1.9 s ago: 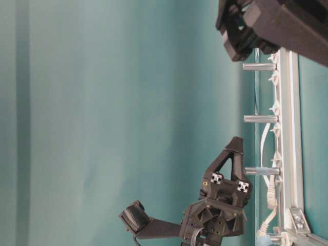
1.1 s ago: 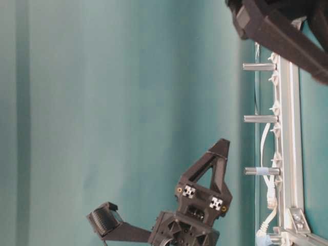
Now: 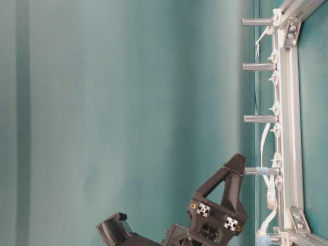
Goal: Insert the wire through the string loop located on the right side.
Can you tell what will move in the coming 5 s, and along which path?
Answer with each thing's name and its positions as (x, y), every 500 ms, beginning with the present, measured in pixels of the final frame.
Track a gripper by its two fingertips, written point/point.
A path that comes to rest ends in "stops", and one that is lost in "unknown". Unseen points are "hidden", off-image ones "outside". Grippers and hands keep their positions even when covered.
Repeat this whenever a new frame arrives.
robot's left gripper: (228, 165)/(237, 155) (232, 166)/(241, 157) (232, 165)/(242, 156) (233, 165)/(242, 156) (232, 165)/(242, 156) (233, 165)/(243, 157) (233, 165)/(243, 156) (234, 165)/(244, 156) (235, 165)/(246, 157) (236, 166)/(247, 158) (241, 168)/(252, 161)

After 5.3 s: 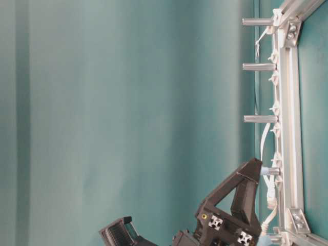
robot's left gripper: (241, 168)/(253, 161) (242, 167)/(254, 161) (240, 166)/(252, 159) (241, 164)/(253, 158) (240, 163)/(251, 157) (240, 163)/(251, 157) (239, 162)/(251, 157) (238, 161)/(249, 155) (238, 161)/(250, 155) (236, 159)/(247, 153) (237, 159)/(248, 153)

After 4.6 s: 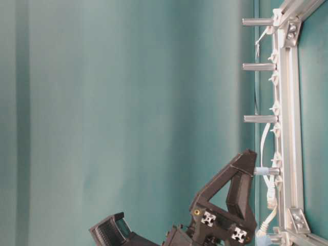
robot's left gripper: (236, 159)/(247, 153) (237, 158)/(249, 153) (238, 158)/(249, 153) (254, 153)/(272, 156) (278, 156)/(293, 163) (289, 118)/(304, 113) (313, 40)/outside outside outside outside outside

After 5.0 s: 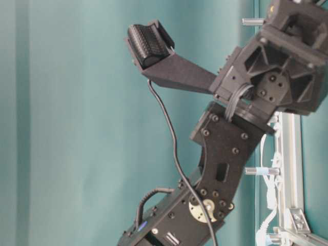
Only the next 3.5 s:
robot's left gripper: outside outside outside outside (326, 157)/outside outside outside outside

